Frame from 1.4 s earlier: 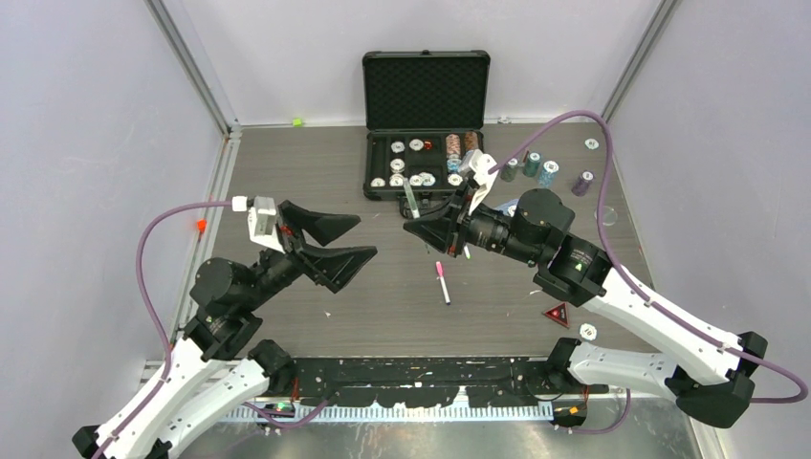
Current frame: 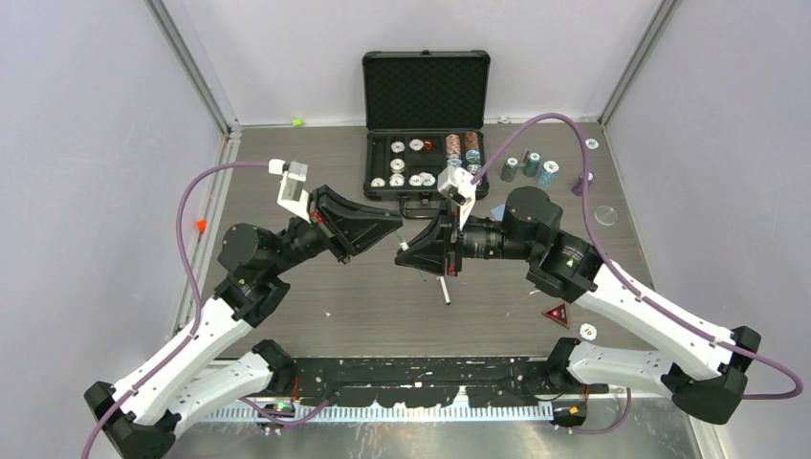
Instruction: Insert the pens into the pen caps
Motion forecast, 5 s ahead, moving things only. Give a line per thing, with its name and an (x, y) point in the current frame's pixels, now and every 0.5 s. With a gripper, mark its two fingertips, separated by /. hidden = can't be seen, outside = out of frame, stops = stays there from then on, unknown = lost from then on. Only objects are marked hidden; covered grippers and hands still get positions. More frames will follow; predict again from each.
thin green pen: (407, 250) (400, 222) hidden (405, 221) (408, 229) (423, 221) (420, 240) (417, 245) (416, 239) (418, 210) (434, 212)
robot's left gripper: (400, 216)/(400, 217) (389, 192)/(389, 192) (384, 179)/(385, 179) (395, 189)/(396, 189) (400, 198)/(400, 199) (384, 214)/(395, 235) (379, 201)/(387, 225) (407, 204)/(411, 214) (409, 209)/(409, 209) (407, 181)/(408, 180) (384, 208)/(409, 205)
robot's right gripper: (396, 257)/(396, 253) (390, 226)/(392, 223) (394, 207)/(397, 204) (399, 223)/(401, 220) (399, 235)/(400, 232) (411, 226)/(412, 223) (408, 249)/(409, 245) (405, 257)/(405, 253) (406, 249)/(406, 246) (413, 214)/(416, 211) (429, 219)/(432, 218)

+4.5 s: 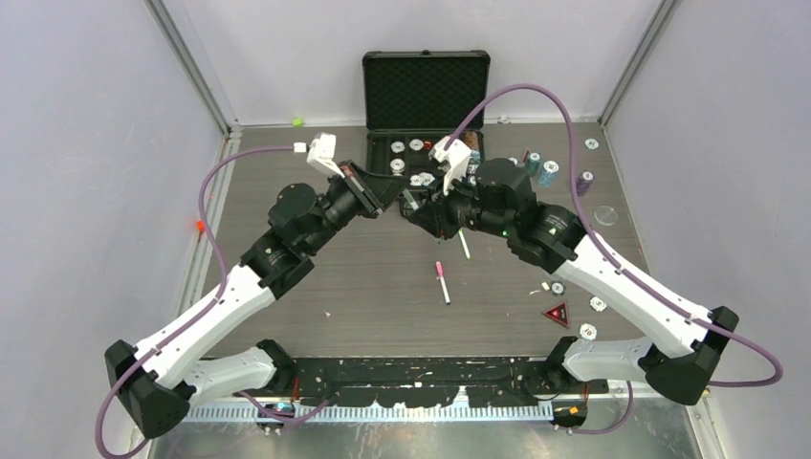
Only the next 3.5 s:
thin green pen: (418, 209) (434, 212) (454, 248) (465, 277) (460, 280) stops
robot's left gripper: (407, 180)/(408, 180) (385, 208)/(409, 205) (333, 231)/(368, 229) (310, 259)/(347, 256) (305, 264)/(342, 261) (296, 263)/(335, 260) (269, 260)/(311, 261) (267, 265)/(309, 266)
robot's right gripper: (413, 214)/(415, 211) (428, 219)/(431, 217) (451, 250)/(454, 250) (464, 281)/(468, 280) (457, 282)/(466, 282) (450, 264)/(476, 261) (463, 216)/(496, 213) (482, 227)/(515, 225)

